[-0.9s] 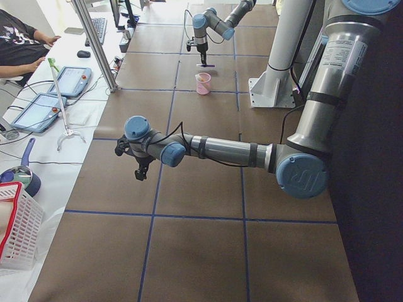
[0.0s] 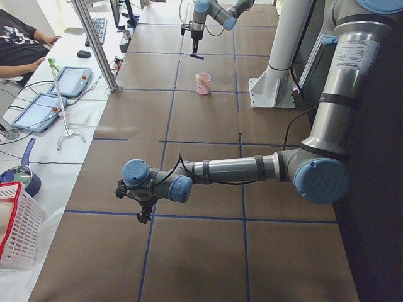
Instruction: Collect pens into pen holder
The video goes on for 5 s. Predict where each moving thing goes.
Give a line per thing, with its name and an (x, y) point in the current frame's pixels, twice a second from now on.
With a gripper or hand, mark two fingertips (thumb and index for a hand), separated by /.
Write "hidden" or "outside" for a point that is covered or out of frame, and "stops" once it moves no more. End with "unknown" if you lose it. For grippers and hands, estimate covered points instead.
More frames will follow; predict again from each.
purple marker pen: (195, 56) (190, 52) (193, 57) (196, 62) (198, 69) (200, 74) (201, 80) (202, 83) stops
robot's left gripper: (149, 219)/(159, 199) (151, 219)/(160, 199) (152, 219)/(160, 199) (152, 219)/(160, 199) (152, 220)/(160, 200) (152, 220)/(160, 200) (152, 220)/(161, 200) (152, 221)/(161, 200) (152, 221)/(161, 201) (156, 221)/(164, 200) (171, 218)/(178, 197)
robot's right gripper: (193, 58)/(194, 57) (188, 54)/(188, 53) (189, 56)/(189, 54) (196, 65)/(195, 64) (197, 71)/(197, 70) (198, 73)/(198, 70) (198, 72)/(197, 65) (191, 56)/(191, 50) (189, 36)/(188, 28) (189, 16)/(186, 9) (189, 6)/(186, 0)

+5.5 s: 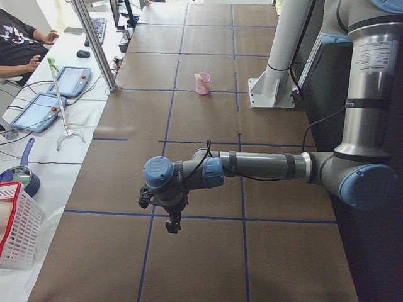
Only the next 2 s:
hand on the left: (39, 56)/(40, 62) (25, 41)/(27, 43) (12, 26)/(13, 25) (6, 20)/(8, 18) (26, 47)/(30, 48)

